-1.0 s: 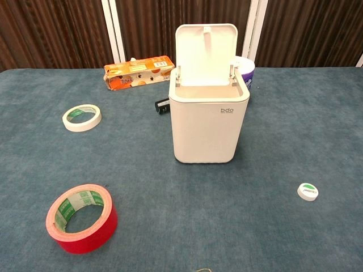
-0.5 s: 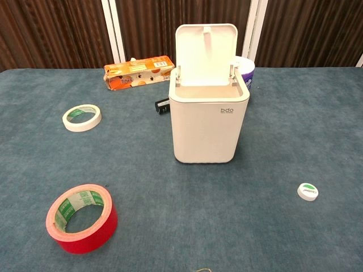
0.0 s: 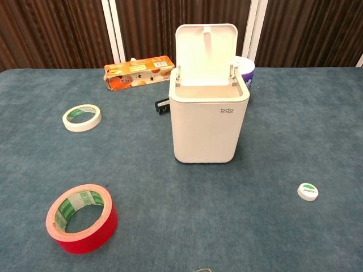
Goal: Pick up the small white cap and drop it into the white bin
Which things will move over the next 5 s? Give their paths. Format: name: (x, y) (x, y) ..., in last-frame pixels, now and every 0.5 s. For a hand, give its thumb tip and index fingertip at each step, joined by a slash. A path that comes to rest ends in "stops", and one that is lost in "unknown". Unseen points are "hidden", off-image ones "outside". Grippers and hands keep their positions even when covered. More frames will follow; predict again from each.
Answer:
small white bottle cap: (307, 192) (307, 192) (307, 192) (307, 192) (309, 191) (314, 178) (306, 120) (263, 58) (210, 60) hidden hidden
five-fingered robot hand: outside (352, 181)/(315, 145) (326, 196)/(296, 169) (322, 202)/(298, 181) (316, 202)/(296, 183) (318, 188)/(305, 172) (309, 133)/(298, 111) (265, 71)/(257, 49) (217, 71)/(206, 44) (235, 70)/(206, 14) outside

